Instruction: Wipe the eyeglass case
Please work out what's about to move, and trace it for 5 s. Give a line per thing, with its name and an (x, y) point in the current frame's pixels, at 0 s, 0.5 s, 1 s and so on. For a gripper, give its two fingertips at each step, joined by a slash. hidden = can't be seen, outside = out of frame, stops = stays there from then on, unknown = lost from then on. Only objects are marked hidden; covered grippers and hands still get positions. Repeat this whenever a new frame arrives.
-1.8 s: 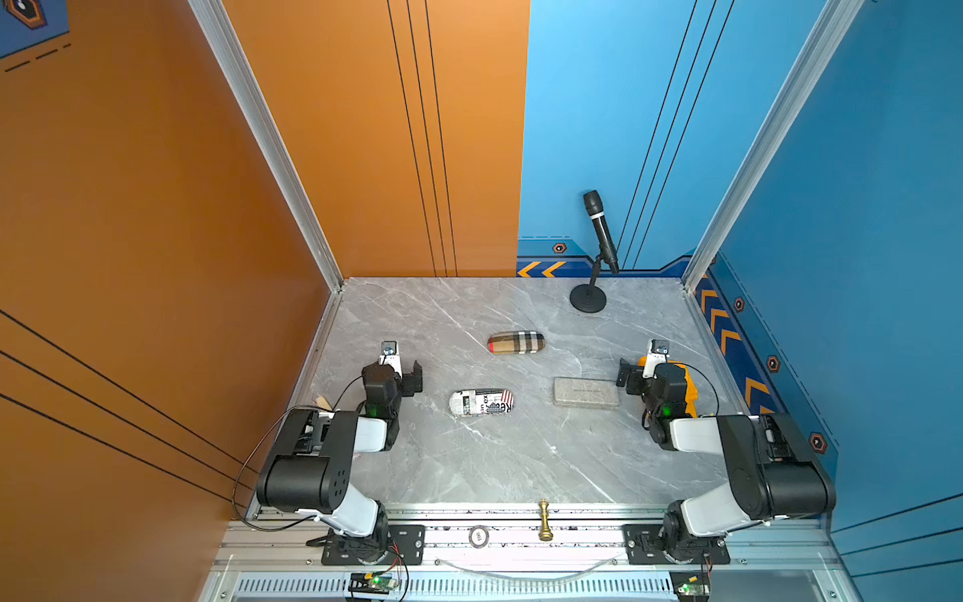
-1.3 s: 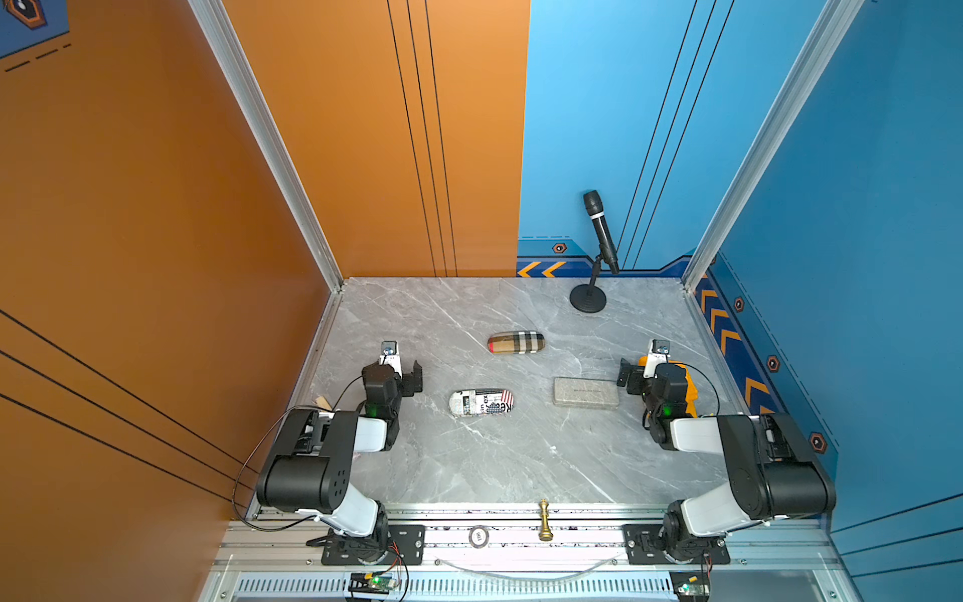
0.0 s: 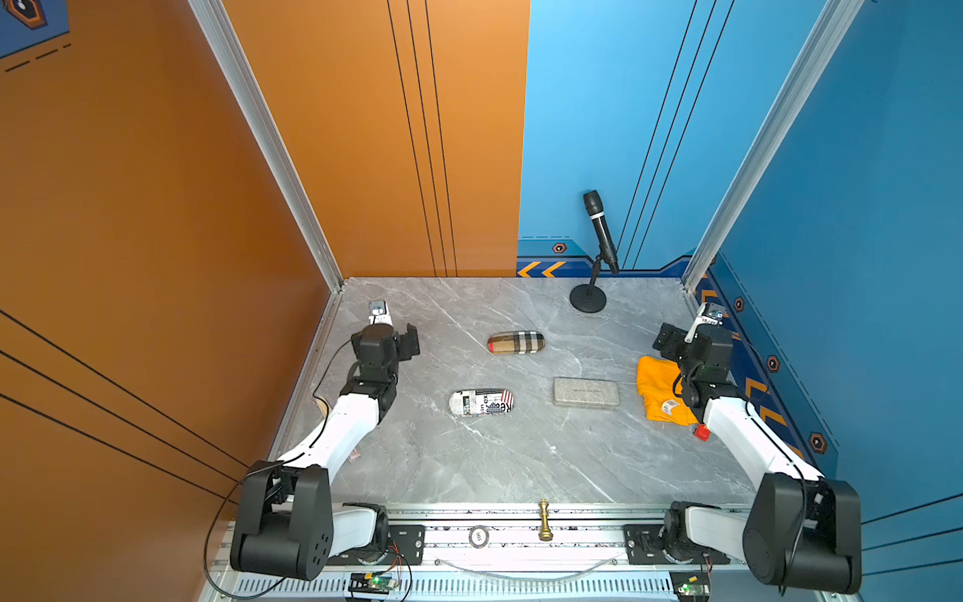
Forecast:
orange cloth: (667, 390) (667, 390) (667, 390) (667, 390) (667, 390) (667, 390) (667, 390) (667, 390) (664, 391) (657, 389) (645, 384)
robot's left gripper: (370, 331)/(409, 327) (498, 322)/(526, 343) (568, 360)/(580, 388) (583, 378)/(590, 406) (577, 379)/(584, 408) (568, 389)/(574, 417) (565, 391)/(571, 416) (563, 393)/(571, 417) (562, 394)/(569, 416) (547, 397)/(555, 419) (545, 398)/(555, 420)
robot's right gripper: (664, 326)/(699, 338) (670, 326)/(707, 340) (659, 335)/(696, 347) (656, 339)/(692, 352) (649, 344)/(685, 357) (643, 345)/(679, 357) (638, 348)/(674, 359) (631, 370)/(669, 376) (633, 381)/(672, 385) (639, 383)/(657, 385) (636, 380)/(637, 380)

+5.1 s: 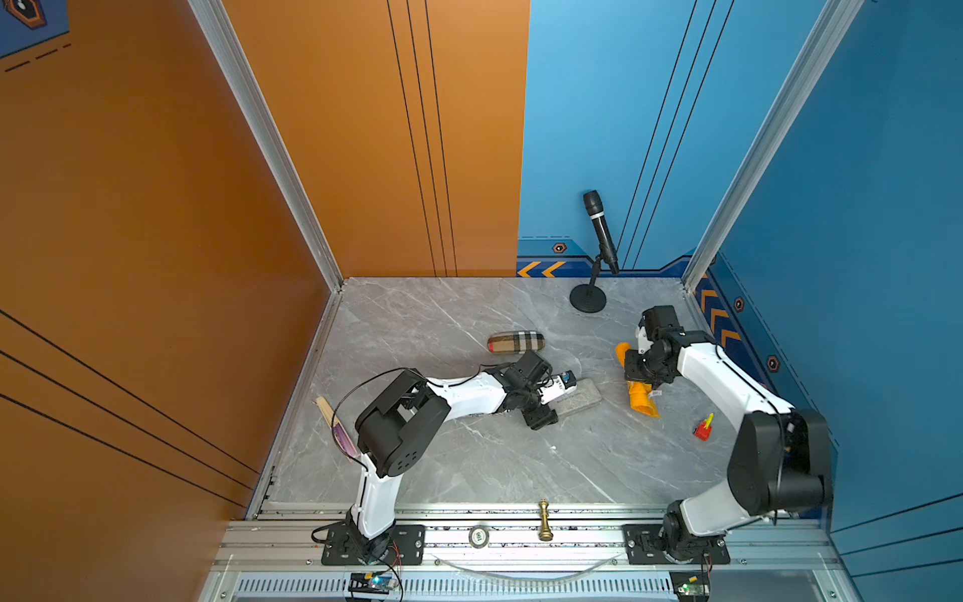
grey rectangular eyeglass case: (570, 399) (573, 397) (575, 400) (575, 402) (578, 403) (579, 403) (578, 403) (578, 400) (585, 380) stops
orange cloth: (636, 381) (599, 412) (606, 405) (590, 399) (591, 401) (602, 399) (581, 409) (614, 399) (603, 396) (603, 390) (611, 381)
robot's left gripper: (545, 398)/(555, 420) (554, 396)/(564, 418) (553, 398)/(564, 419) (556, 403)/(566, 425) (561, 407)/(571, 429) (560, 405)/(571, 427) (559, 404)/(570, 425) (559, 400)/(572, 420) (566, 374)/(583, 384) (574, 382)/(588, 388) (570, 388)/(585, 393)
robot's right gripper: (632, 375)/(634, 375) (588, 409)/(589, 409) (578, 404)/(579, 405) (571, 392)/(572, 392) (586, 395)/(587, 396) (587, 395)/(588, 395) (567, 406)/(568, 407) (606, 393)/(607, 394) (601, 390)/(602, 389) (619, 376)/(620, 376) (590, 390)/(591, 390)

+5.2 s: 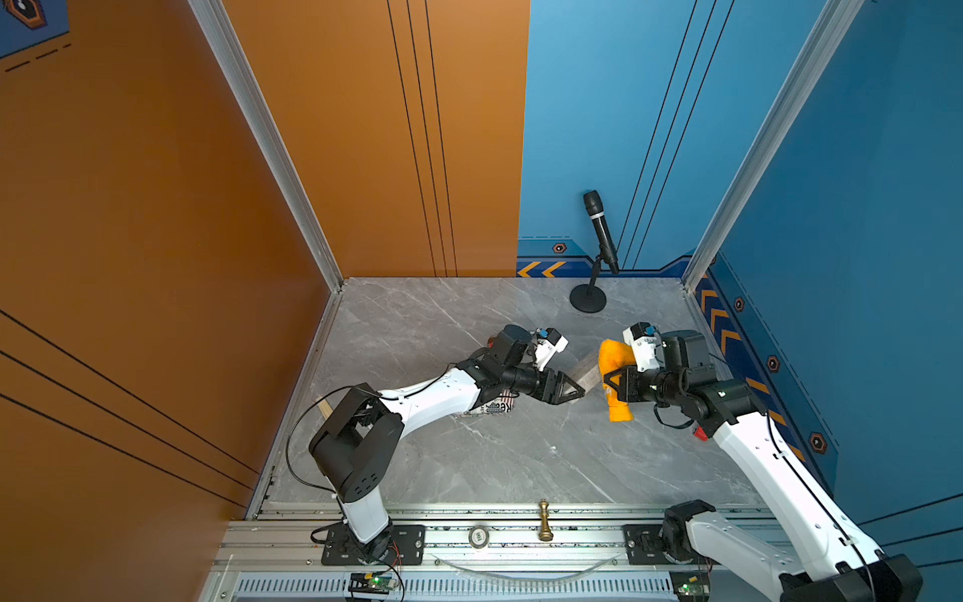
grey rectangular eyeglass case: (588, 376) (587, 379) (588, 381) (590, 386) (590, 400) (582, 406) (570, 404) (567, 406) stops
orange cloth: (615, 378) (606, 379) (609, 374) (616, 364) (614, 347) (602, 355) (594, 376) (586, 383) (577, 386) (566, 387) (605, 390)
robot's left gripper: (569, 389)/(584, 394) (567, 393)/(582, 399) (567, 397)/(582, 403) (566, 403)/(581, 408) (560, 404)/(575, 426) (549, 393)/(552, 421) stops
robot's right gripper: (606, 378)/(607, 378) (597, 381)/(598, 381) (576, 387)/(577, 387) (622, 364)/(623, 364) (623, 340)/(625, 340) (568, 359)/(570, 359) (590, 380)/(591, 380) (568, 385)/(569, 385) (561, 388)/(562, 387) (558, 392)/(559, 392) (597, 391)/(598, 391)

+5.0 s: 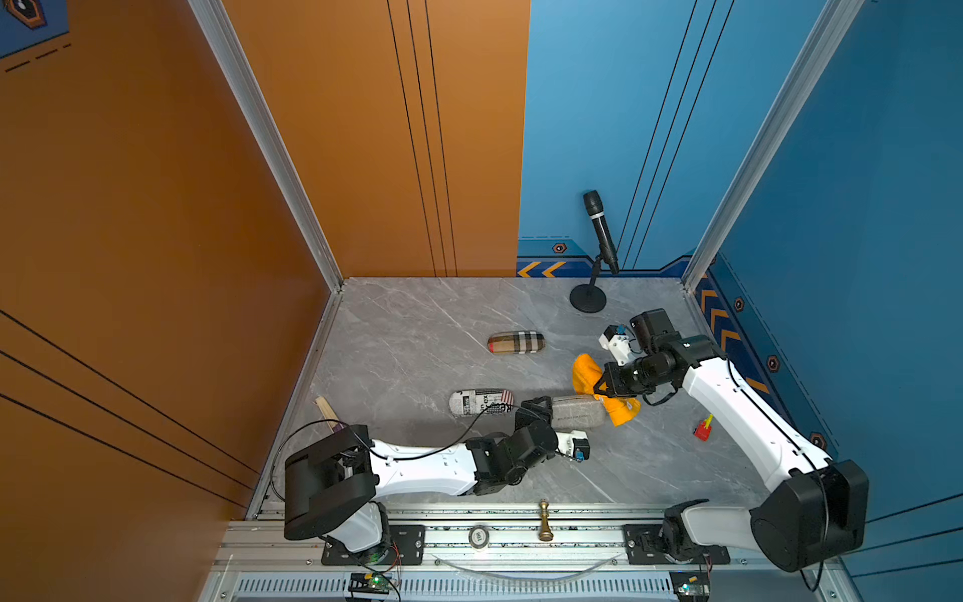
grey rectangular eyeglass case: (570, 412) (566, 381) (564, 392) (563, 403) (551, 387) (558, 403) (535, 373) (532, 341) (546, 313) (552, 323) (547, 321)
orange cloth: (605, 390) (611, 388) (600, 382) (590, 375) (591, 382) (578, 363) (581, 373) (576, 368) (561, 349) (582, 317) (572, 316)
robot's left gripper: (547, 397)/(545, 421) (532, 379)/(542, 406) (532, 388)/(543, 416) (533, 398)/(544, 426) (521, 388)/(536, 414) (530, 400)/(544, 428) (502, 374)/(522, 394) (512, 355)/(526, 360) (539, 347)/(542, 342) (543, 352)/(545, 347) (544, 356)/(548, 351)
robot's right gripper: (597, 391)/(598, 391) (604, 387)/(605, 387) (599, 385)/(600, 385) (594, 376)/(595, 377) (590, 379)/(590, 380) (580, 363)/(581, 364) (590, 375)/(591, 376) (586, 369)/(587, 369) (552, 351)/(553, 351) (553, 340)/(554, 339) (563, 311)/(564, 311)

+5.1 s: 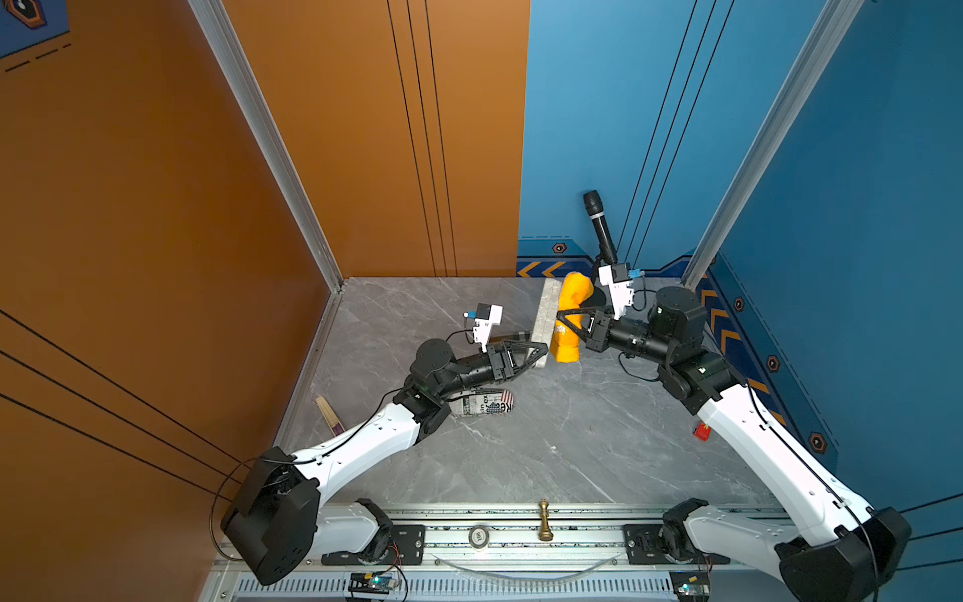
grey rectangular eyeglass case: (546, 321) (537, 319) (535, 321) (534, 315) (538, 319) (543, 322) (564, 361) (567, 388) hidden hidden hidden
orange cloth: (570, 316) (554, 342) (555, 339) (548, 366) (549, 368) (551, 370) (620, 332) (644, 346) (646, 351) stops
robot's left gripper: (543, 355)/(547, 350) (542, 357)/(547, 351) (539, 355)/(543, 349) (538, 351)/(542, 345) (542, 350)/(547, 345) (545, 354)/(552, 346) (567, 388)/(582, 381) (543, 424)/(568, 415) (548, 438)/(571, 427) (548, 443)/(574, 431) (550, 447)/(580, 434)
robot's right gripper: (558, 315)/(559, 314) (555, 322)/(556, 322) (541, 351)/(542, 351) (544, 349)/(544, 349) (545, 367)/(546, 366) (556, 358)/(557, 357) (642, 321)/(643, 321) (649, 339)/(650, 340) (653, 341)/(653, 342) (648, 346)/(649, 347) (647, 348)/(648, 349)

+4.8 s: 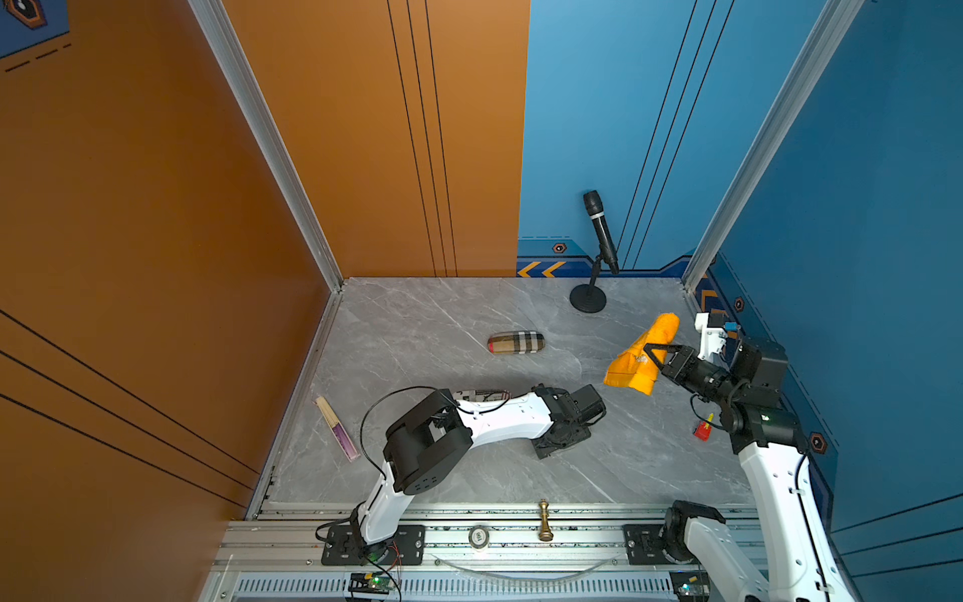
orange cloth: (641, 357) (645, 357) (659, 358) (639, 363) (620, 369) (626, 366) (624, 367) (623, 369) (618, 375) (605, 387) (616, 387)
robot's left gripper: (547, 447)/(577, 433) (570, 440)/(600, 428) (596, 416)/(624, 404) (587, 398)/(614, 398) (538, 379)/(551, 404) (537, 386)/(544, 412) (536, 385)/(543, 412) (536, 389)/(544, 415) (539, 390)/(546, 413) (550, 397)/(557, 422) (554, 393)/(564, 419)
robot's right gripper: (647, 347)/(648, 348) (653, 347)/(654, 348) (666, 348)/(666, 348) (659, 350)/(659, 350) (623, 360)/(624, 361) (628, 358)/(629, 359) (627, 359)/(628, 360) (624, 361)/(625, 361) (624, 365)/(625, 365) (598, 377)/(599, 377) (601, 383)/(602, 383)

